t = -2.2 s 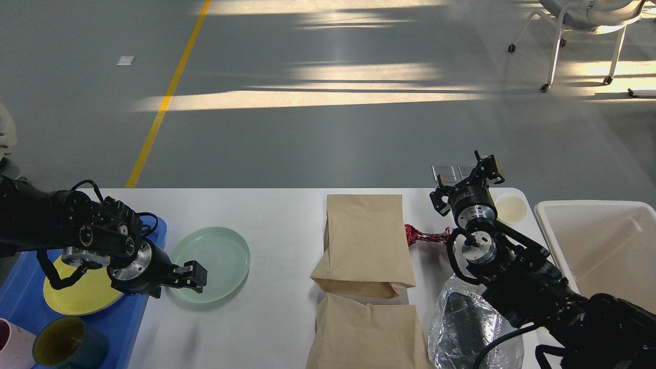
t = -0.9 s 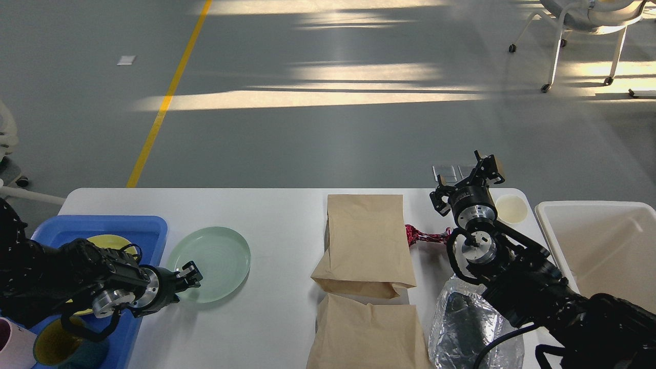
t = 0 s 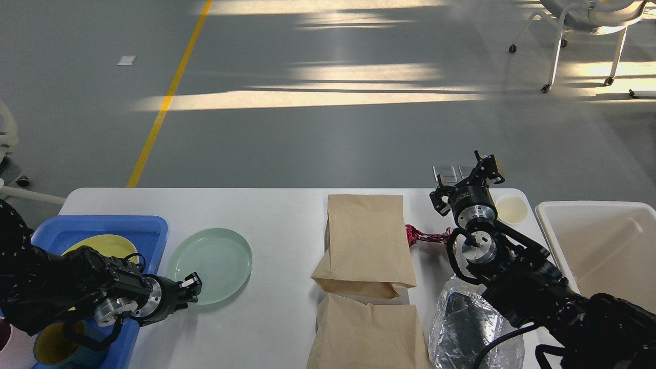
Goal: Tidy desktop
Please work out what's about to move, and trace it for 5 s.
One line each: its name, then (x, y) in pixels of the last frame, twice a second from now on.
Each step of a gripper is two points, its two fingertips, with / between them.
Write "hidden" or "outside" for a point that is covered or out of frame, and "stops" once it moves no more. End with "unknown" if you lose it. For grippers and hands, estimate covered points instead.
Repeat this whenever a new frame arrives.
pale green plate: (210, 266) (223, 279) (233, 287) (225, 264) (243, 170) (258, 88) (151, 197) (97, 230) (92, 255) (91, 265) (89, 270)
robot's left gripper: (189, 298)/(184, 302) (188, 305)/(188, 305) (189, 299)/(189, 299) (172, 278)/(172, 278) (163, 154)/(163, 154) (183, 63)/(183, 63) (77, 209)/(77, 209) (27, 244)/(27, 244) (39, 277)/(39, 277) (36, 281)/(30, 284) (51, 265)/(13, 283)

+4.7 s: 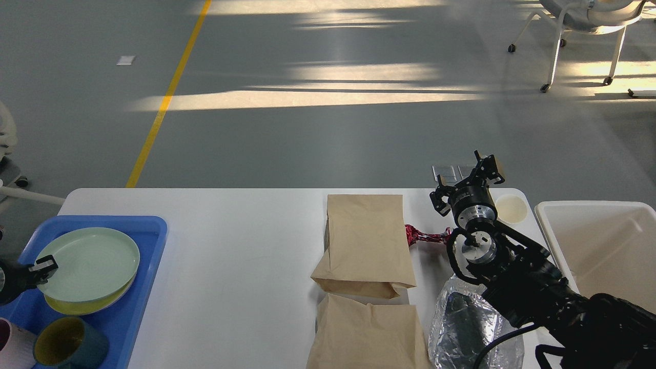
robot's left gripper: (43, 274)/(24, 284) (44, 254)/(5, 275) (119, 226)/(81, 243) (191, 194)/(148, 197) (211, 26)/(151, 22) outside outside outside outside outside outside/(151, 27)

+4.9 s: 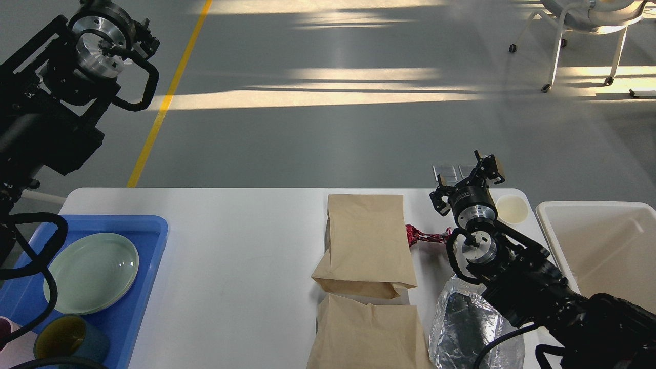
robot's left gripper: outside/(147, 25) outside/(177, 24) (140, 28)/(176, 64) (141, 35)/(175, 72) (156, 51)/(188, 86) (161, 78)/(192, 110) (159, 87)/(190, 119) (138, 84)/(174, 114) (176, 134)/(209, 160) (171, 137)/(205, 162) (148, 136)/(188, 155)

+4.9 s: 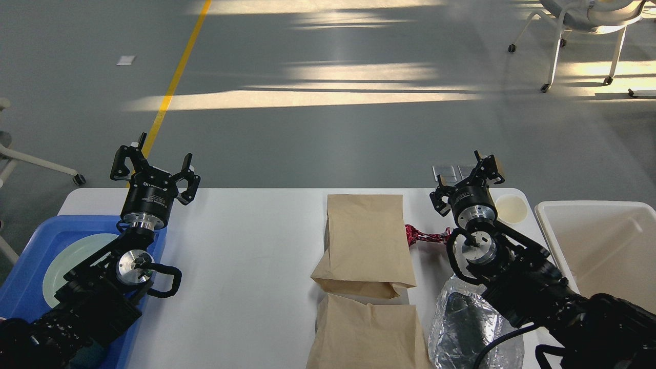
robot's right gripper: (478, 153)/(444, 175) (478, 153)/(444, 175) (478, 153)/(444, 175) (476, 137)/(443, 160) (499, 92)/(464, 120) (501, 93)/(467, 121) (482, 38)/(470, 80) outside outside outside (432, 7)/(485, 31)

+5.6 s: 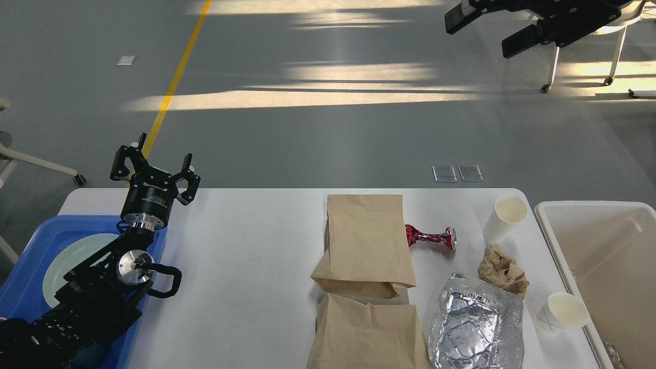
brown paper bag: (364, 245) (364, 245) (364, 245) (364, 245) (364, 245) (364, 245) (364, 245) (364, 245) (358, 241) (352, 236) (363, 180)
robot's right gripper: (444, 32)/(497, 52) (455, 67)/(508, 80) (453, 75)/(504, 89) (433, 121)/(475, 133) (405, 182)/(444, 194) (376, 220)/(412, 224) (389, 263)/(424, 270) (382, 270)/(416, 280) (378, 267)/(379, 268) (376, 270)/(376, 270) (366, 197)/(366, 197)

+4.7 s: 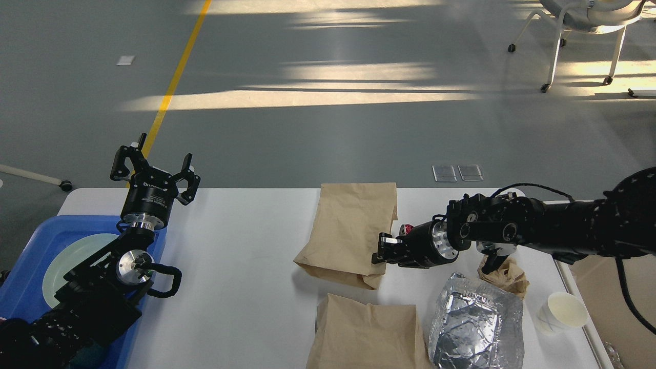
brown paper bag: (351, 235) (367, 142) (370, 41) (403, 26) (542, 89) (587, 203) (622, 322) (625, 330) stops
robot's right gripper: (372, 260)/(372, 260) (365, 138)/(365, 138) outside outside (548, 101)/(548, 101) (624, 192)/(624, 192) (652, 245)/outside (565, 130)/(604, 150) (415, 70)/(461, 88) (290, 64)/(351, 70) (299, 233)/(339, 220)

